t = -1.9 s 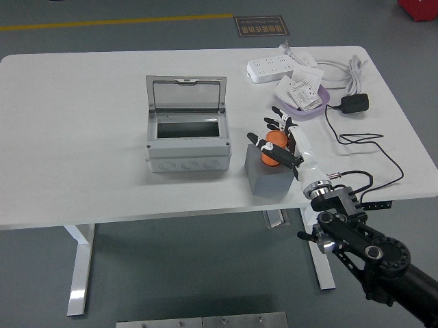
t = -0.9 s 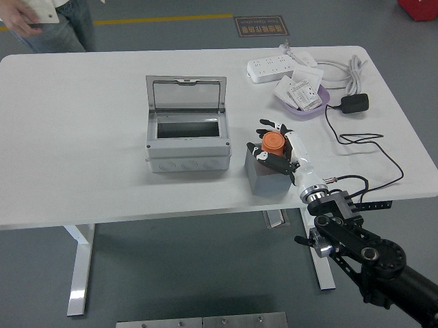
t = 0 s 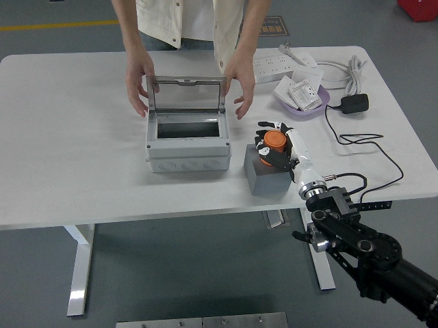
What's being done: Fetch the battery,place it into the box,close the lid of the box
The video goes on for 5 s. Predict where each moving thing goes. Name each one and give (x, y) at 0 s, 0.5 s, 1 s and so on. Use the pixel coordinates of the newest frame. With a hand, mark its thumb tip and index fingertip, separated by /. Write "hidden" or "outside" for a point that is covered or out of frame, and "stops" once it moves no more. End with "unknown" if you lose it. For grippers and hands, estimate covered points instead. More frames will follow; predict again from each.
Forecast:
orange cylindrical battery: (273, 148) (274, 148) (273, 148) (272, 150) (272, 149) (261, 137) (230, 122) (204, 116) (210, 102) (207, 106) (205, 105)
white and black robot hand: (257, 137)/(259, 124) (258, 135)/(257, 126) (257, 136)/(257, 128) (256, 134)/(254, 128) (256, 130)/(252, 125) (241, 122)/(237, 118) (207, 117)/(202, 112) (180, 116)/(176, 112) (188, 104)/(184, 101) (185, 108)/(181, 104) (182, 107)/(178, 104)
human hand on the left: (157, 91)/(150, 98) (155, 103)/(150, 111) (156, 104)/(150, 109) stops
human hand on the right: (224, 94)/(235, 102) (214, 105)/(227, 107) stops

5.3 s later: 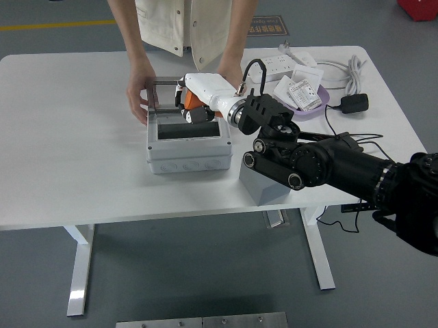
orange cylindrical battery: (204, 104) (202, 112) (199, 115) (200, 116) (201, 121) (204, 135) hidden hidden hidden hidden hidden
white and black robot hand: (181, 107)/(177, 104) (179, 116)/(175, 114) (175, 121)/(171, 118) (175, 121)/(170, 115) (174, 124)/(167, 108) (162, 135)/(160, 107) (134, 165)/(130, 134) (120, 164)/(117, 136) (151, 148)/(150, 125) (214, 126)/(215, 110) (261, 118)/(260, 104)

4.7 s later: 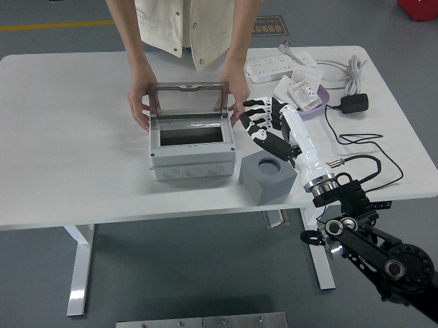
transparent hinged box lid: (188, 100) (188, 100) (188, 100) (188, 100) (188, 100) (188, 100) (188, 100) (188, 100) (188, 105) (188, 111) (189, 114)
white and black robot hand: (241, 117)/(244, 104) (274, 119)/(271, 104) (300, 103)/(297, 96) (294, 104)/(293, 99) (249, 99)/(250, 93) (219, 67)/(227, 52) (189, 48)/(204, 35) (180, 67)/(196, 55) (173, 82)/(189, 68) (169, 89)/(184, 72) (173, 110)/(186, 91)

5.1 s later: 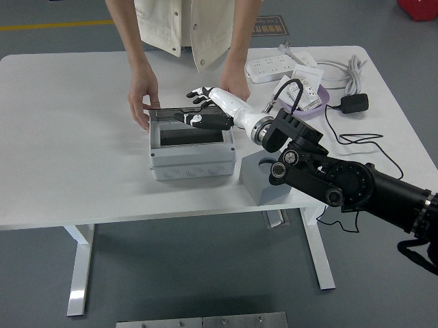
transparent hinged box lid: (189, 114) (189, 116) (190, 120) (190, 122) (190, 129) stops
white and black robot hand: (174, 115)/(187, 96) (172, 130)/(183, 107) (176, 134)/(189, 111) (179, 137)/(190, 117) (182, 145)/(192, 127) (196, 139)/(204, 121) (258, 101)/(254, 92) (290, 106)/(283, 100) (305, 97)/(301, 91) (304, 95)/(299, 89) (298, 99)/(291, 93)
human hand on the left: (157, 111)/(152, 109) (158, 111)/(153, 107) (157, 111)/(153, 106) (157, 111)/(153, 105) (147, 93)/(149, 95) outside outside outside outside outside outside
human hand on the right: (220, 107)/(229, 109) (220, 107)/(231, 108) (220, 107)/(229, 108) (218, 108)/(228, 108) (217, 109)/(227, 107) (124, 67)/(135, 69) outside outside outside outside outside

